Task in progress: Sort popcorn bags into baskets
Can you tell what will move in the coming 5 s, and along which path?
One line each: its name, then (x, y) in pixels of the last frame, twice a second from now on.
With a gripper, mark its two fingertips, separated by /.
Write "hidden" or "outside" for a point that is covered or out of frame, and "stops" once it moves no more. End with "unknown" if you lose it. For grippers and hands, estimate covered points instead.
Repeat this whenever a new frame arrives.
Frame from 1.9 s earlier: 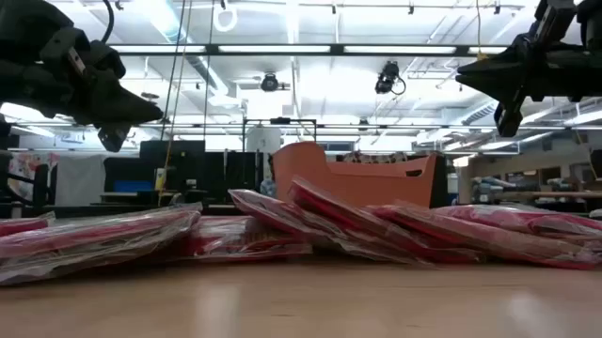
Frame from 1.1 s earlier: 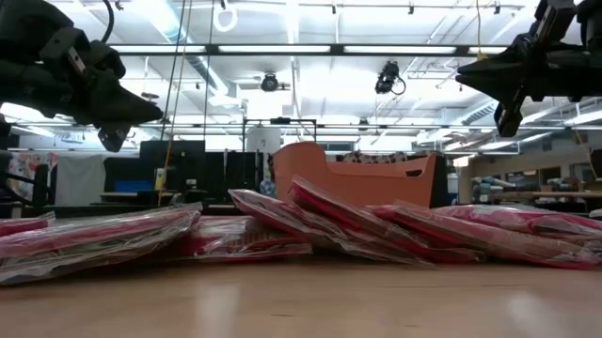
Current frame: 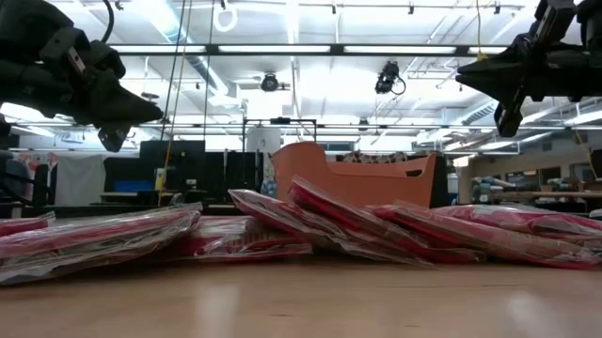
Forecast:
red popcorn bag: (325, 229) (325, 229) (325, 229) (325, 229) (325, 229) (325, 229) (325, 229) (322, 223) (309, 195) (296, 167) (317, 129)
red popcorn bag: (497, 235) (497, 235) (497, 235) (497, 235) (497, 235) (497, 235) (497, 235) (498, 234) (505, 233) (511, 232) (513, 232)
red popcorn bag: (382, 226) (382, 226) (382, 226) (382, 226) (382, 226) (382, 226) (382, 226) (385, 226) (401, 226) (417, 226) (416, 231)
robot's left gripper: (163, 117)/(163, 115) (163, 117)/(163, 115) (171, 94)/(171, 92) (155, 43)/(153, 41) (200, 71)/(197, 68) (266, 135)/(252, 136) (265, 174)/(242, 194) (263, 207)/(239, 228) (273, 219)/(263, 230) (260, 159)/(259, 159) (273, 46)/(272, 46)

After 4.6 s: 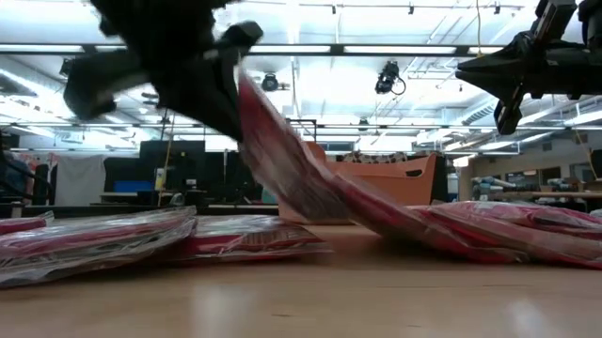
red popcorn bag: (293, 161) (323, 121) (352, 81) (357, 126) (348, 162) hidden hidden hidden hidden hidden hidden
red popcorn bag: (513, 232) (513, 231) (513, 231) (513, 231) (513, 231) (513, 231) (513, 231) (513, 231) (513, 231) (512, 224) (480, 209)
red popcorn bag: (420, 226) (414, 232) (409, 238) (407, 239) (407, 239) (407, 239) (407, 239) (407, 239) (406, 240) (402, 239) (399, 238)
robot's left gripper: (252, 136)/(252, 136) (279, 38)/(279, 38) (322, 58)/(322, 58) (330, 126)/(330, 126) (323, 153)/(324, 153) (358, 125)/(363, 122) (398, 152)/(398, 158) (417, 166)/(402, 181) (419, 185)/(387, 209) (414, 222)/(401, 234) (384, 141)/(383, 141)

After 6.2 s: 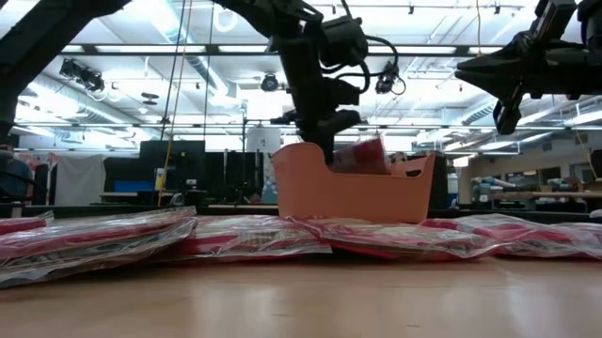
red popcorn bag: (84, 245) (84, 245) (84, 245) (84, 245) (84, 245) (84, 245) (84, 245) (84, 245) (83, 244) (101, 236) (190, 201)
robot's left gripper: (330, 163)/(331, 164) (347, 159)/(352, 160) (324, 93)/(324, 89) (310, 40)/(303, 30) (272, 57)/(262, 49) (212, 133)/(179, 132) (235, 146)/(201, 140) (229, 211)/(188, 206) (205, 234)/(158, 230) (175, 247)/(170, 247) (245, 127)/(244, 127)

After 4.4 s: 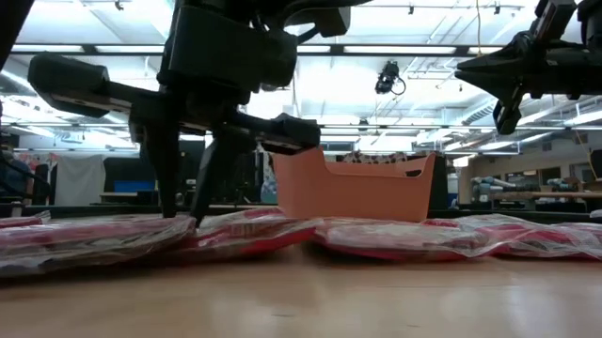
red popcorn bag: (83, 243) (172, 208) (262, 174) (352, 139) (362, 128) (373, 118) (354, 148) (351, 177) hidden hidden hidden
robot's left gripper: (184, 246)/(165, 246) (215, 151)/(214, 151) (317, 96)/(317, 96) (339, 103)/(339, 103) (389, 83)/(390, 83) (381, 66)/(381, 66) (345, 128)/(345, 128) (330, 156)/(330, 156) (344, 126)/(351, 126) (388, 86)/(391, 87) (375, 102)/(374, 100)

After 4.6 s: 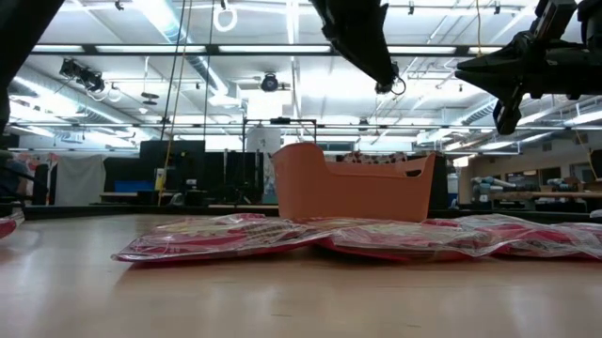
red popcorn bag: (6, 226) (6, 226) (6, 226) (6, 226) (6, 226) hidden hidden (359, 98) (352, 123) hidden hidden
robot's left gripper: (389, 84)/(394, 82) (366, 115)/(362, 112) (110, 151)/(52, 128) outside outside outside (209, 106)/(209, 106) (337, 86)/(337, 86) (333, 107)/(334, 107) (315, 155)/(316, 154) (348, 134)/(350, 132)

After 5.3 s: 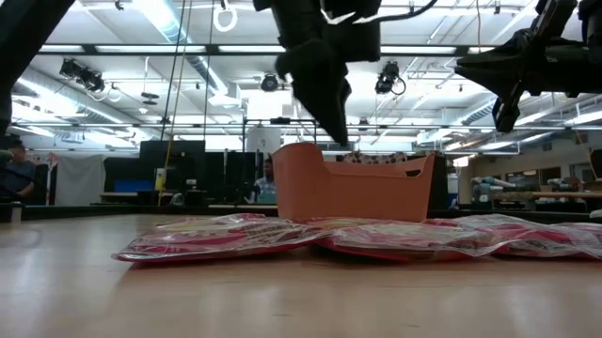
red popcorn bag: (222, 238) (222, 238) (222, 238) (222, 238) (223, 238) (241, 233) (270, 187) (342, 79) (349, 88) (347, 128) hidden
robot's left gripper: (349, 145)/(345, 144) (287, 187)/(275, 183) (221, 203)/(192, 210) (185, 219)/(141, 233) (193, 235)/(150, 249) (183, 244)/(162, 251) (210, 192)/(209, 193) (305, 85)/(305, 85) (325, 91)/(325, 91) (332, 128)/(332, 128) (332, 148)/(337, 148)

